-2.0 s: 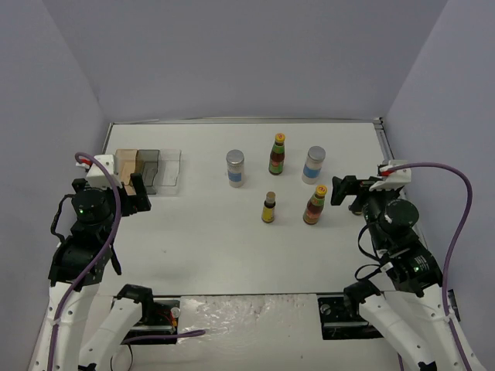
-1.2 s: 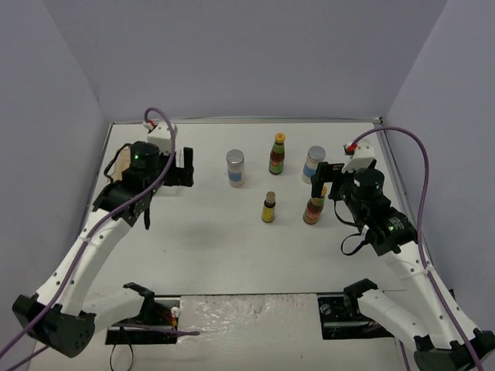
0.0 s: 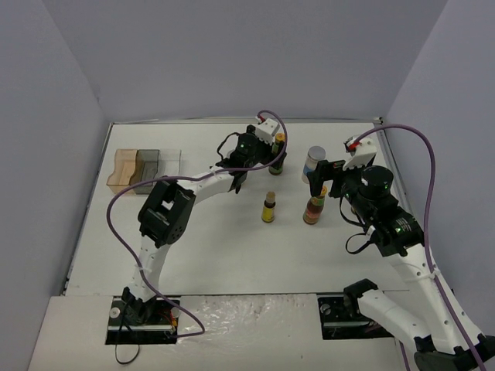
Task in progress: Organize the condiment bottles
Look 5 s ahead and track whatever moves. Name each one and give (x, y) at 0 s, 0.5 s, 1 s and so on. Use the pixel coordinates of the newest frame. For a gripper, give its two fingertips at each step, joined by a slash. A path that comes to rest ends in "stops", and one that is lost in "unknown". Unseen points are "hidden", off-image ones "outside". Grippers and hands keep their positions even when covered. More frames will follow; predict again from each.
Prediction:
red sauce bottle with yellow cap: (277, 154) (277, 154) (276, 153) (272, 152) (258, 118) (154, 121) (115, 143) (117, 146) (122, 149) stops
robot's left gripper: (266, 144)/(287, 155) (272, 138)/(292, 149) (280, 140)/(288, 145) (278, 139)/(286, 144) (256, 95)/(266, 100) (140, 100)/(152, 99) (104, 126)/(114, 123) (106, 133)/(116, 131) (112, 137)/(122, 135) (115, 138)/(124, 136) (108, 140)/(132, 135)
robot's right gripper: (308, 173)/(340, 167) (310, 177)/(341, 171) (310, 180)/(342, 173) (311, 180)/(343, 173) (312, 180)/(344, 172) (305, 181)/(335, 171) (295, 182)/(324, 171) (293, 181)/(321, 171) (292, 181)/(320, 172) (292, 187)/(319, 178) (298, 185)/(327, 179)

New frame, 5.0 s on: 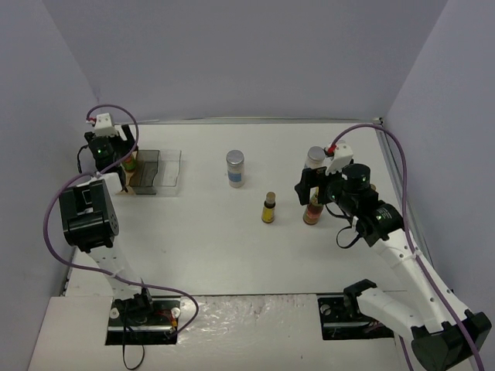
red sauce bottle with yellow cap: (315, 206) (315, 206) (315, 206) (316, 204) (320, 199) (287, 166) (219, 190) (203, 206) stops
robot's left gripper: (109, 139)/(131, 134) (93, 135)/(123, 127) (133, 150)/(165, 149) (132, 168)/(164, 167) (130, 174)/(163, 173) (130, 179)/(163, 178) (129, 188)/(162, 187) (128, 195)/(161, 194) (133, 200)/(166, 200) (147, 195)/(178, 197) (177, 192)/(205, 197)
robot's right gripper: (296, 187)/(324, 179) (306, 183)/(337, 183) (304, 194)/(330, 195) (307, 198)/(323, 199) (315, 195)/(328, 195) (288, 152)/(301, 148) (205, 190)/(214, 181) (194, 204)/(202, 195) (191, 208)/(204, 194) (208, 198)/(231, 177) (256, 187)/(284, 172)

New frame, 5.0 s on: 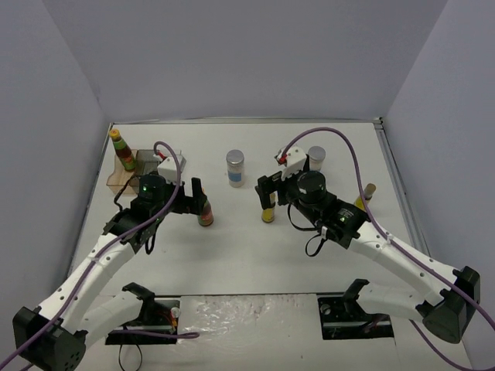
red sauce bottle with yellow cap: (203, 208) (203, 208) (202, 206) (161, 180) (125, 168) (110, 162) (113, 165) (114, 168) stops
robot's left gripper: (177, 192)/(205, 197) (184, 198)/(208, 202) (194, 196)/(205, 198) (156, 176)/(169, 175) (108, 160)/(121, 156) (96, 159)/(108, 153) (101, 160)/(112, 155) (105, 167)/(116, 162) (93, 167)/(119, 156) (120, 152)/(150, 146) (215, 150)/(240, 158)
robot's right gripper: (256, 187)/(284, 172) (263, 188)/(291, 174) (265, 191)/(293, 177) (267, 190)/(295, 176) (267, 192)/(296, 178) (270, 195)/(297, 181) (270, 197)/(297, 183) (271, 201)/(298, 187) (272, 202)/(299, 188) (273, 202)/(300, 188) (275, 197)/(304, 185)

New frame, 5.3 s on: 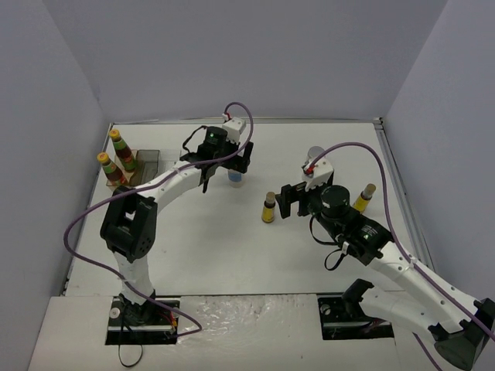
blue-label shaker with silver lid: (235, 169) (210, 155) (173, 142) (139, 143) (138, 146) (139, 147) (143, 150) (145, 154) stops
robot's left gripper: (225, 153)/(249, 162) (226, 159)/(240, 164) (152, 130)/(169, 129) (124, 140)/(140, 136) (126, 141)/(142, 136) (127, 142)/(142, 138) (130, 145)/(146, 141) (135, 150)/(150, 147) (137, 150)/(152, 147) (127, 145)/(154, 140) (145, 151)/(174, 149)
robot's right gripper: (277, 195)/(306, 183) (275, 195)/(304, 183) (275, 195)/(304, 183) (274, 195)/(303, 183) (274, 195)/(303, 183) (274, 195)/(302, 183) (273, 195)/(301, 183) (273, 194)/(302, 183) (273, 194)/(302, 183) (277, 180)/(308, 172) (304, 154)/(334, 156)

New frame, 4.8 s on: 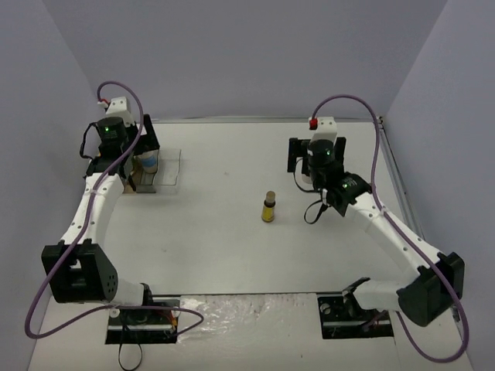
blue-label shaker with silver lid: (313, 165) (312, 165) (307, 164) (309, 163) (309, 163) (306, 163) (283, 167) (220, 178) (211, 201) stops
robot's left gripper: (127, 143)/(156, 137) (152, 180)/(182, 178) (147, 195)/(177, 193) (148, 196)/(178, 195) (148, 197)/(178, 195) (148, 197)/(178, 196) (147, 199)/(177, 198) (146, 198)/(177, 198) (149, 200)/(178, 200) (163, 197)/(191, 199) (194, 191)/(220, 199)
robot's right gripper: (294, 157)/(326, 157) (311, 150)/(339, 152) (304, 144)/(328, 146) (307, 151)/(332, 153) (302, 149)/(329, 149) (297, 158)/(320, 157) (279, 164)/(293, 159) (213, 186)/(224, 175) (203, 209)/(216, 193) (214, 196)/(233, 173) (273, 169)/(302, 154)

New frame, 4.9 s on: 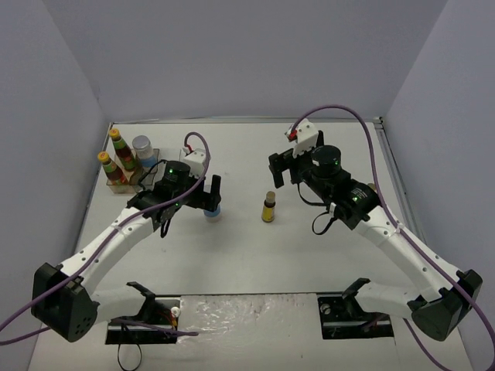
blue-label shaker with silver lid: (211, 204) (209, 203) (194, 192) (148, 165) (135, 162) (138, 167) (140, 170) stops
robot's left gripper: (193, 191)/(219, 199) (195, 195)/(220, 203) (194, 195)/(209, 198) (127, 156)/(145, 152) (124, 159)/(140, 155) (129, 167)/(145, 163) (129, 171)/(148, 167) (129, 170)/(157, 165) (219, 174)/(245, 185) (254, 194)/(275, 209) (268, 198)/(276, 204)
robot's right gripper: (270, 167)/(299, 151) (275, 177)/(304, 164) (276, 177)/(305, 164) (275, 178)/(304, 164) (277, 179)/(306, 165) (277, 180)/(305, 166) (277, 183)/(305, 170) (280, 181)/(309, 169) (289, 178)/(320, 169) (301, 179)/(334, 172) (305, 180)/(339, 173)

